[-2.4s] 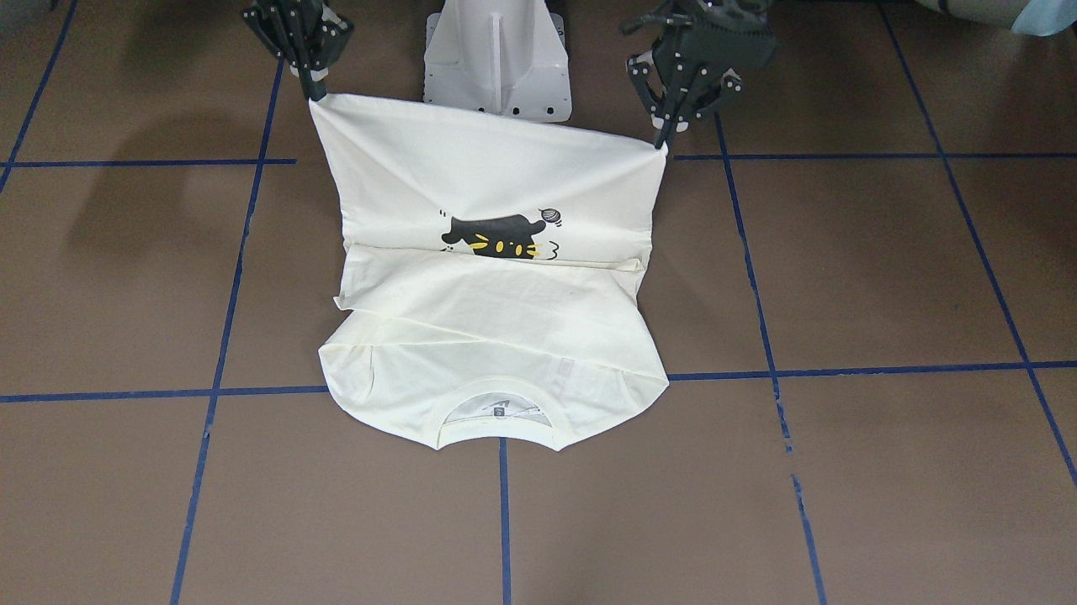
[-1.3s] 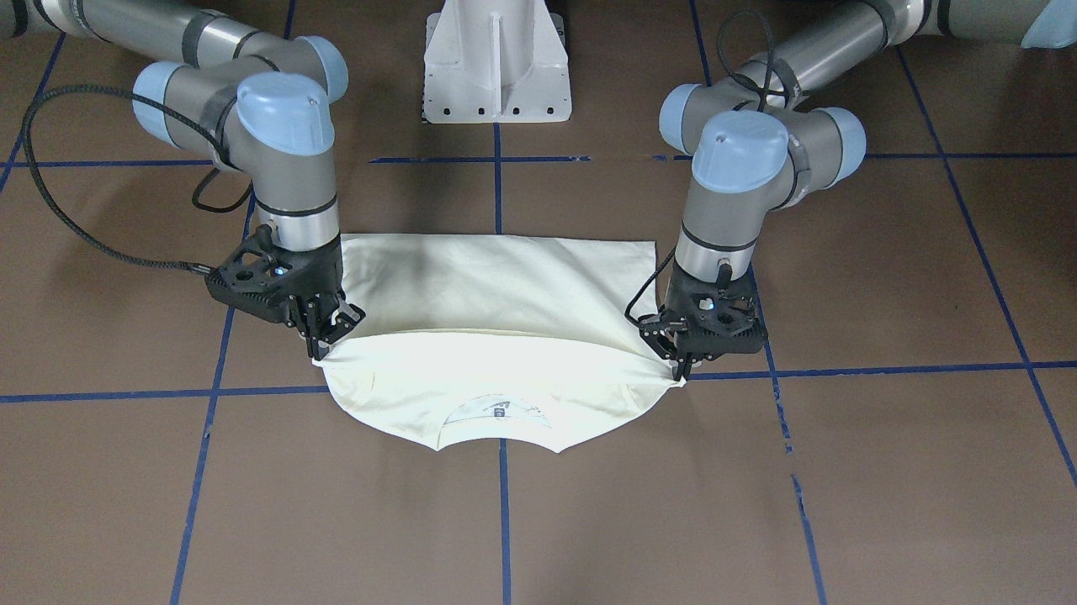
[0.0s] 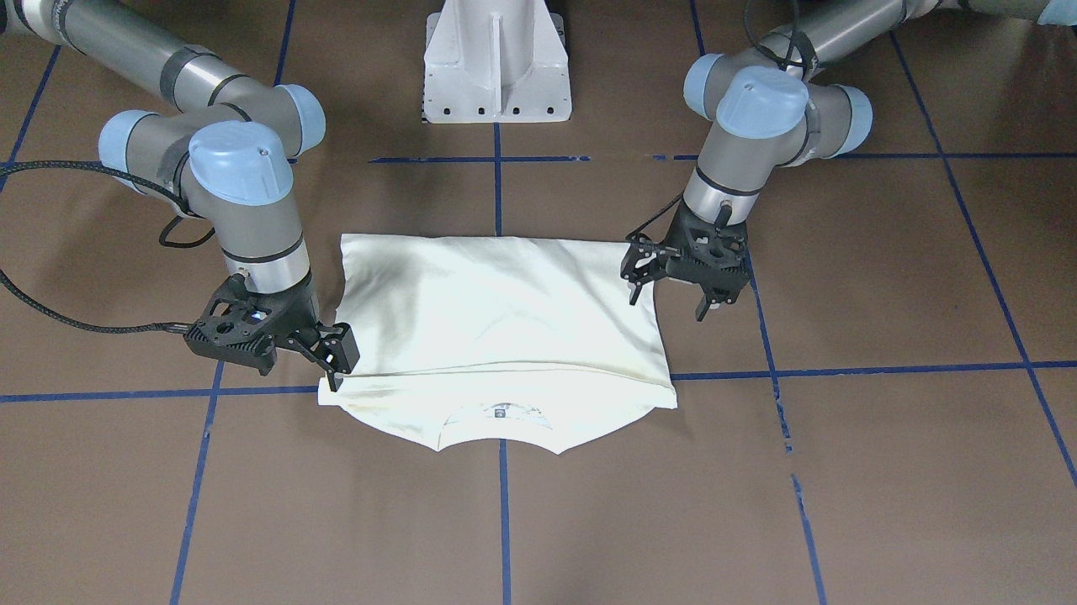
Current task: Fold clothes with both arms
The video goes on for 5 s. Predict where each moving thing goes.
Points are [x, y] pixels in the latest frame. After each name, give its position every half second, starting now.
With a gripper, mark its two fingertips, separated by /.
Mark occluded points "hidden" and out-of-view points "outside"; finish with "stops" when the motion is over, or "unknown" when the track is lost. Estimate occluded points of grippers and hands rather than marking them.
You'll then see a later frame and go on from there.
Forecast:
white T-shirt: [503, 331] [503, 331] [503, 331] [515, 341] [540, 360] [565, 379] [582, 417] stops
robot's left gripper: [695, 323]/[635, 308] [674, 268]/[634, 257] [661, 256]/[629, 247] [644, 254]/[641, 253] [677, 281]/[676, 280] [743, 423]/[741, 423] [735, 529]/[733, 529] [753, 541]/[717, 534] [802, 518]/[727, 496] stops
robot's right gripper: [334, 387]/[274, 374] [335, 386]/[270, 372] [335, 385]/[270, 371] [334, 385]/[270, 370] [335, 384]/[271, 370] [339, 382]/[274, 368] [351, 374]/[287, 360] [391, 357]/[328, 347] [462, 376]/[410, 362] [474, 375]/[437, 364] [475, 368]/[439, 357]

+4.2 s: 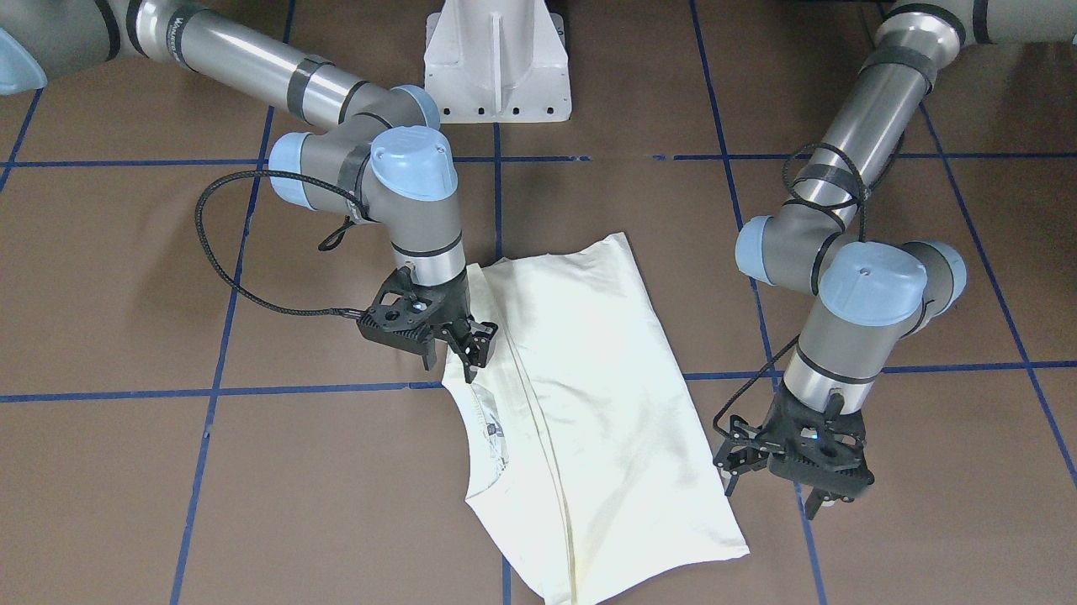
white T-shirt: [584, 422] [584, 422] [584, 422] [584, 422] [545, 400] [504, 377] stops
robot's left gripper: [804, 516]/[729, 494] [804, 515]/[730, 492] [802, 513]/[728, 491] [800, 511]/[727, 489] [797, 510]/[724, 487] [792, 509]/[719, 485] [783, 499]/[710, 475] [774, 488]/[703, 465] stops
robot's right gripper: [470, 379]/[432, 368] [475, 372]/[439, 361] [475, 366]/[441, 356] [459, 362]/[457, 362] [418, 338]/[417, 338] [395, 295]/[394, 294] [413, 280]/[385, 276] [439, 230]/[381, 235] [441, 217]/[404, 225] [440, 215]/[415, 221] [441, 215]/[416, 221]

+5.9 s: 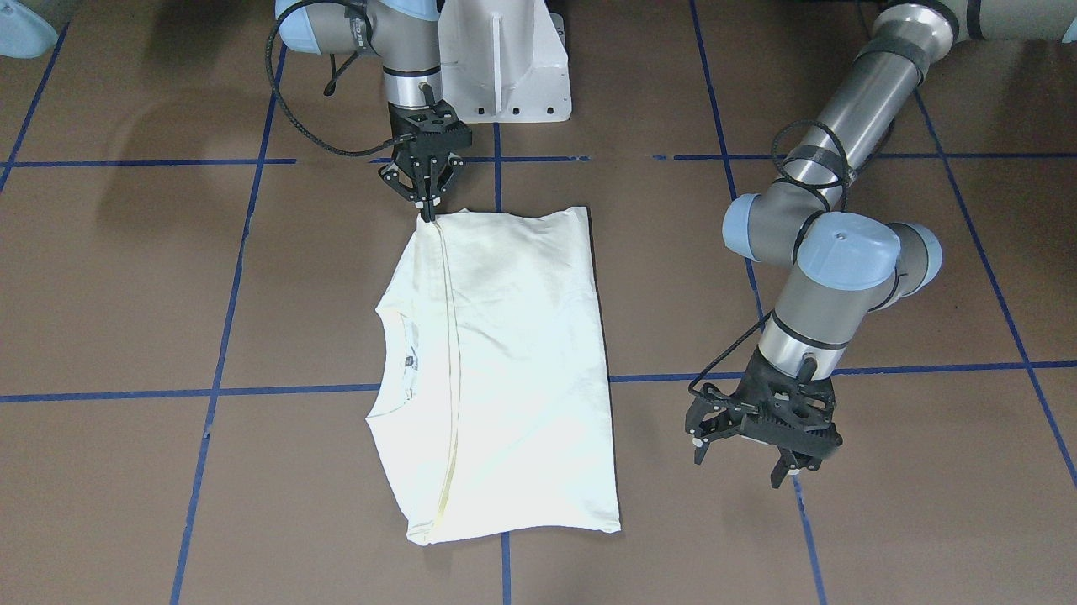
robot's left gripper: [770, 485]/[699, 462] [769, 484]/[698, 461] [765, 483]/[695, 460] [763, 482]/[693, 459] [709, 440]/[645, 418] [658, 323]/[604, 304] [622, 230]/[578, 220] [599, 211]/[568, 208] [587, 207]/[562, 206] [587, 209]/[562, 208] [579, 213]/[556, 213]
robot's right gripper: [429, 221]/[428, 221] [412, 226]/[411, 226] [405, 218]/[404, 218] [421, 210]/[404, 210] [444, 192]/[393, 199] [404, 195]/[357, 201] [388, 209]/[349, 207] [382, 216]/[344, 212] stops

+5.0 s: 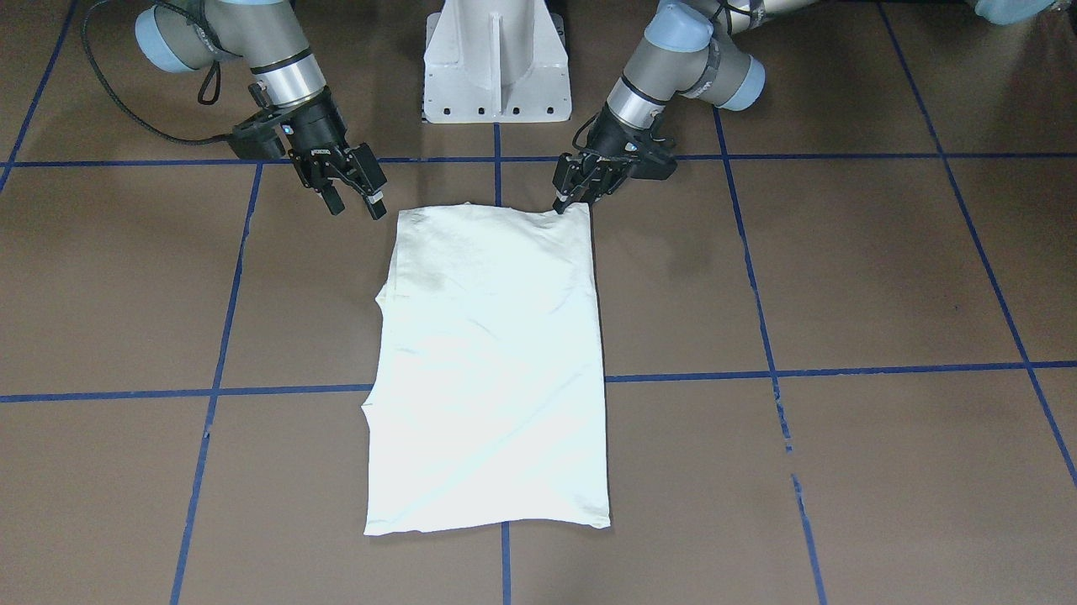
robot's right gripper: [380, 219]/[342, 215] [380, 220]/[341, 215] [385, 222]/[350, 216] [419, 219]/[396, 206] [450, 220]/[426, 202] [462, 219]/[439, 201] [465, 223]/[441, 205] [463, 229]/[440, 210] [463, 232]/[441, 213] [465, 233]/[445, 215] [460, 232]/[450, 223]

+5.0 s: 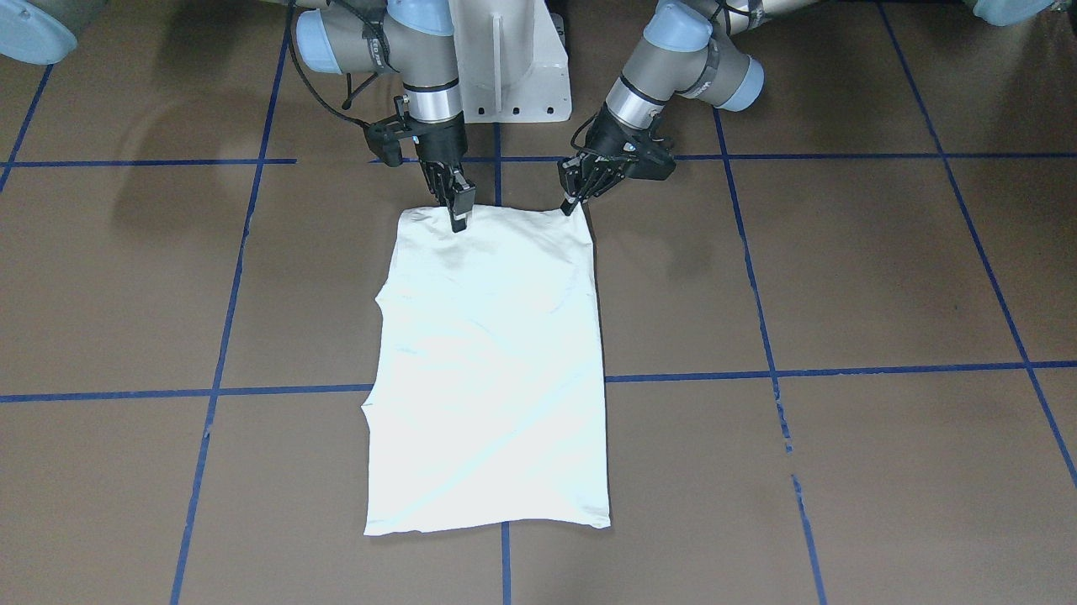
white T-shirt: [491, 368] [493, 337] [494, 305] [500, 280] [510, 261] [512, 288] [513, 305] stops
robot's left gripper: [566, 215]/[565, 215] [564, 213]/[563, 213] [555, 179]/[555, 179] [556, 88]/[555, 88] [556, 138]/[554, 138] [564, 228]/[563, 228] [576, 304]/[575, 304] [580, 326]/[579, 326] [586, 328]/[577, 329] [635, 337]/[583, 329] [662, 338]/[600, 323]
robot's right gripper: [460, 232]/[450, 223] [456, 228]/[455, 228] [460, 197]/[459, 196] [453, 125]/[452, 125] [447, 165]/[446, 165] [453, 251]/[452, 250] [461, 318]/[460, 317] [459, 335]/[458, 334] [455, 345]/[449, 340] [481, 339]/[437, 324] [496, 323]/[438, 315]

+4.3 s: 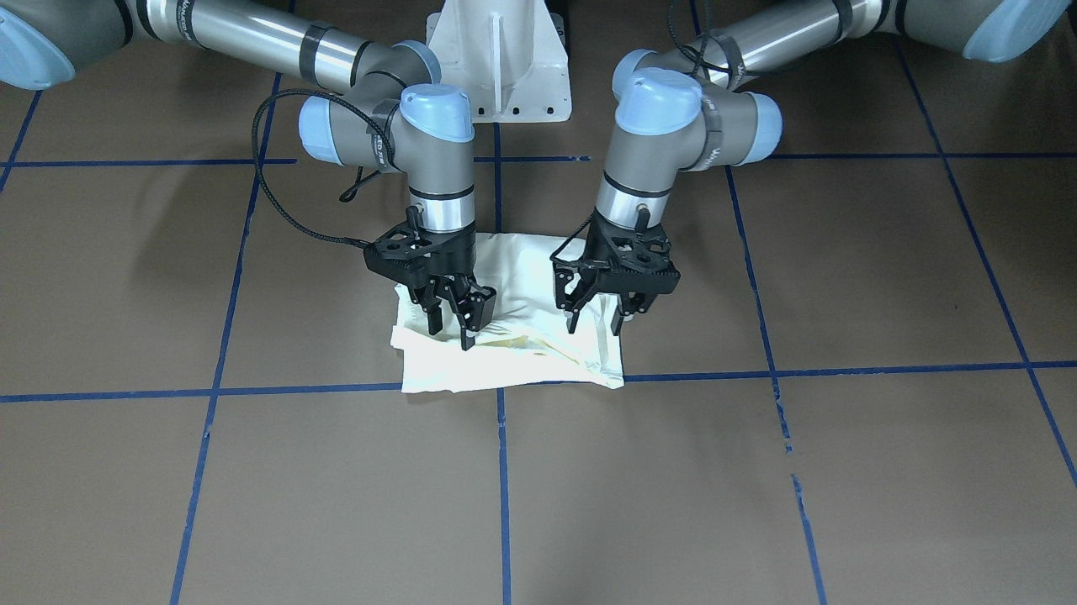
robot's left gripper: [613, 334]/[572, 331] [660, 338]/[598, 324] [662, 337]/[601, 323] [662, 337]/[601, 323] [642, 320]/[585, 298] [614, 286]/[568, 258] [597, 275]/[565, 254] [597, 272]/[586, 264] [602, 270]/[598, 267] [624, 278]/[592, 255] [626, 260]/[580, 227]
robot's right gripper: [468, 347]/[438, 334] [497, 322]/[440, 312] [482, 346]/[424, 337] [419, 412]/[359, 396] [408, 432]/[344, 413] stops

